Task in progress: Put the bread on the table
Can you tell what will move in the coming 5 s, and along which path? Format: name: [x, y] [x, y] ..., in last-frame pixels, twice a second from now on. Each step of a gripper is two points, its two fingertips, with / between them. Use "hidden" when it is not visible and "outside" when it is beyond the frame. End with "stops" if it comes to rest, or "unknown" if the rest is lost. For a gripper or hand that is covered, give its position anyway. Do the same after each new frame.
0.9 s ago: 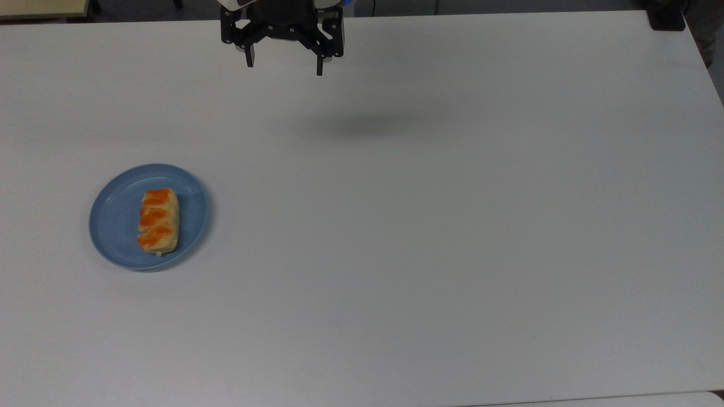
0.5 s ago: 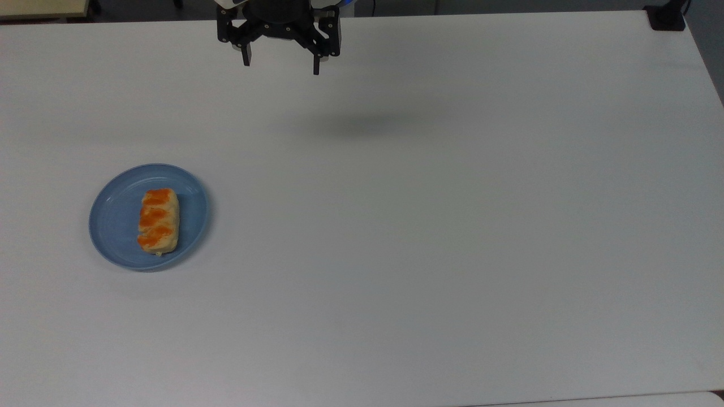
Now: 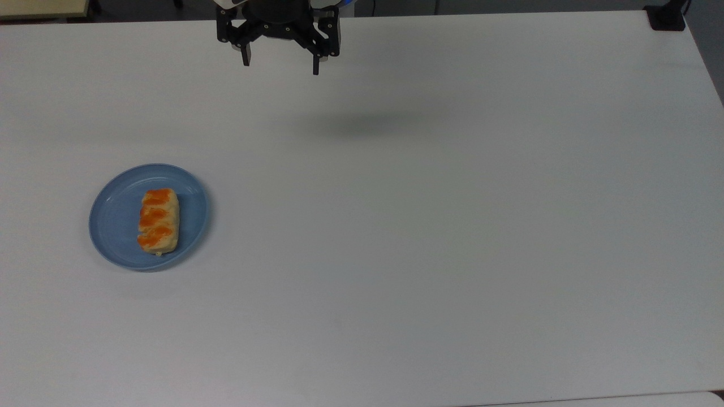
golden bread roll: [158, 222] [158, 222] [158, 222] [158, 222] [157, 222] [145, 224] [201, 226] [296, 229] [329, 229] stops
gripper: [251, 60]/[313, 68] [207, 80]/[269, 84] [139, 150]/[197, 156] [129, 196]/[181, 203] [128, 209]/[178, 215] [140, 216]/[163, 219] [164, 212]/[189, 214] [299, 223]/[321, 224] [307, 223]/[343, 225] [301, 166]/[358, 169] [278, 56]/[341, 61]

